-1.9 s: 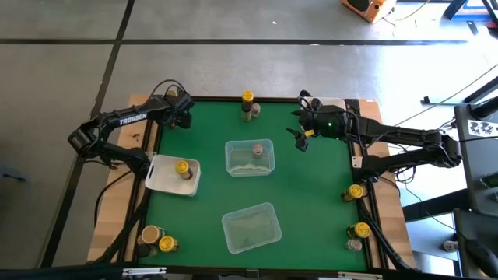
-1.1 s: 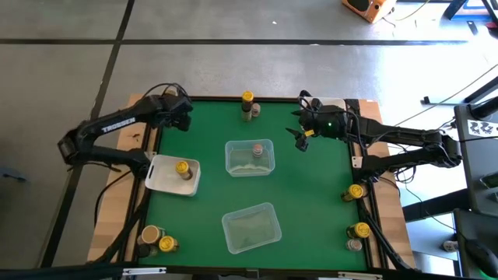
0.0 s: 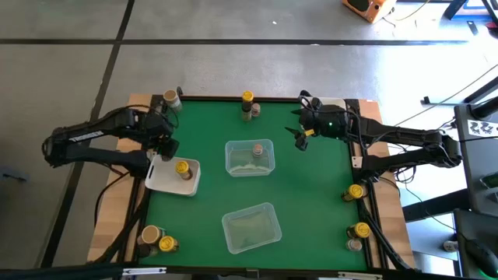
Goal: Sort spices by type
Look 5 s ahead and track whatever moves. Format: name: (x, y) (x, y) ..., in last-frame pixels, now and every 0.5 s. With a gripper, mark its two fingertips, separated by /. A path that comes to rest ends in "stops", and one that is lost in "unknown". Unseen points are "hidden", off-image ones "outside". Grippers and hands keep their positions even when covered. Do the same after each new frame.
robot's left gripper: (158, 144)/(167, 148) (158, 153)/(167, 158) (165, 157)/(174, 163) (169, 159)/(177, 167) (175, 166)/(182, 173) (174, 165)/(183, 173) (170, 163)/(180, 173) (181, 162)/(188, 174) (213, 158)/(218, 170) (232, 164)/(235, 179) (231, 183)/(232, 200)

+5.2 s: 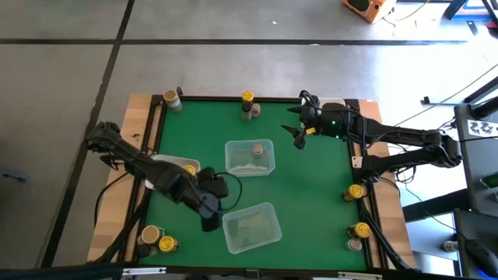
yellow-lid spice jar: (169, 244) (169, 244) hidden hidden (169, 244) (169, 244) (171, 245) (172, 242) (173, 215) (179, 189) (184, 184)
robot's left gripper: (225, 194)/(227, 211) (210, 225)/(215, 241) (185, 237)/(189, 253) (167, 235)/(172, 251) (164, 234)/(170, 250) (164, 236)/(169, 251) (167, 238)/(171, 253) (167, 239)/(171, 250) (166, 212)/(173, 222) (169, 184)/(178, 192) (177, 181)/(186, 188)
robot's right gripper: (281, 125)/(287, 110) (279, 133)/(283, 118) stops

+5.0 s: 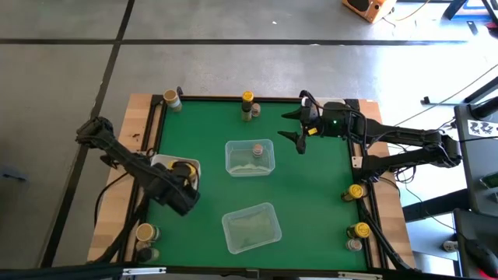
robot's left gripper: (177, 181)/(186, 188) (182, 185)/(190, 192) (181, 184)/(193, 192) (181, 181)/(193, 192) (189, 204)/(196, 218) (171, 227)/(181, 240) (147, 220)/(161, 231) (136, 227)/(151, 238) (139, 228)/(153, 239) (141, 227)/(152, 236) (147, 227)/(158, 237)

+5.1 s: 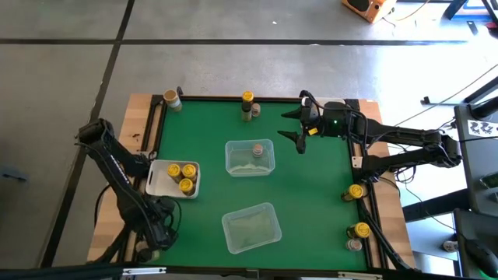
wooden-lid spice jar: hidden hidden (213, 203) (224, 171) (231, 152) (236, 137) (242, 122) (249, 120) (248, 126) (245, 129) (244, 129)
robot's left gripper: (150, 227)/(161, 237) (168, 223)/(176, 235) (199, 201)/(202, 216) (216, 162)/(220, 177) (221, 135)/(227, 149) (224, 117)/(229, 130) (234, 111)/(237, 123) (244, 113)/(247, 125) (241, 119)/(244, 130) stops
robot's right gripper: (278, 131)/(281, 116) (278, 131)/(281, 116) (278, 131)/(281, 116) (278, 131)/(281, 116) (278, 131)/(281, 115) (278, 128)/(283, 112) (286, 134)/(290, 119) (288, 137)/(293, 123) stops

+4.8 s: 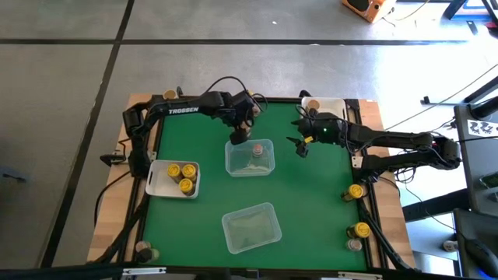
robot's left gripper: (241, 120)/(244, 133) (238, 117)/(241, 132) (227, 117)/(232, 132) (223, 117)/(229, 131) stops
robot's right gripper: (286, 137)/(291, 124) (286, 137)/(291, 124) (281, 137)/(286, 124) (264, 132)/(269, 119) (244, 129)/(248, 117) (239, 131)/(243, 118) (238, 131)/(242, 119) (236, 129)/(241, 117) (235, 128)/(242, 112) (235, 131)/(242, 116) (234, 131)/(240, 118)

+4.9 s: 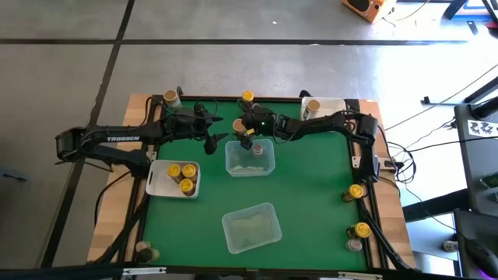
wooden-lid spice jar: (240, 129) (244, 125) (258, 114) hidden hidden hidden (313, 119) stops
robot's left gripper: (224, 119)/(228, 134) (224, 119)/(228, 134) (224, 120)/(228, 134) (224, 120)/(228, 135) (224, 120)/(228, 134) (224, 120)/(228, 134) (224, 120)/(228, 134) (224, 120)/(228, 134) (225, 122)/(229, 137) (234, 130)/(235, 147) (248, 142)/(250, 158)
robot's right gripper: (233, 132)/(239, 118) (237, 129)/(242, 118) (259, 112)/(267, 100) (291, 105)/(302, 95) (307, 113)/(319, 105) (307, 112)/(320, 106) (308, 115)/(321, 110) (306, 116)/(322, 109) (285, 122)/(295, 110) (271, 153)/(274, 136) (272, 164)/(273, 146)

